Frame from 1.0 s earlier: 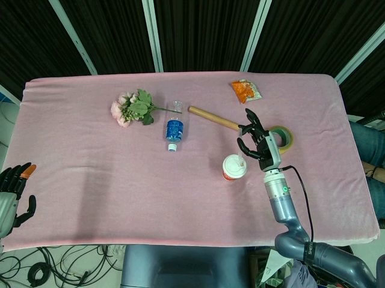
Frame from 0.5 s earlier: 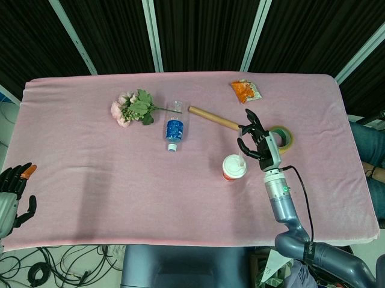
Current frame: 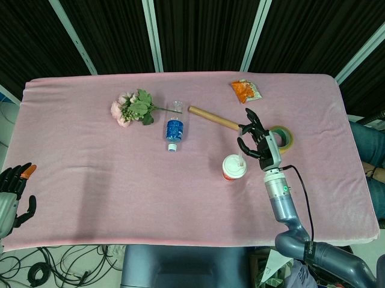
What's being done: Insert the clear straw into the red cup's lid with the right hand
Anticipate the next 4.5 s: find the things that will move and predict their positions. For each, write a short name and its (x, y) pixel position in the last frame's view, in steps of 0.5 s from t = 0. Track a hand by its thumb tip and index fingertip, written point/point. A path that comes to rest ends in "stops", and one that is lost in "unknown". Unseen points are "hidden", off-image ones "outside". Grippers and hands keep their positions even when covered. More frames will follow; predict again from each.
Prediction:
clear straw: (241, 147) (242, 147) (244, 150) (245, 154) (244, 158) (243, 161) (241, 165) stops
right robot hand: (239, 139)/(239, 125) (240, 138)/(241, 125) (244, 141)/(244, 129) (246, 145)/(244, 134) (245, 150)/(243, 138) (246, 155)/(244, 143) (246, 160)/(244, 149) (247, 163)/(245, 154) (245, 167)/(244, 154) (250, 170)/(251, 157)

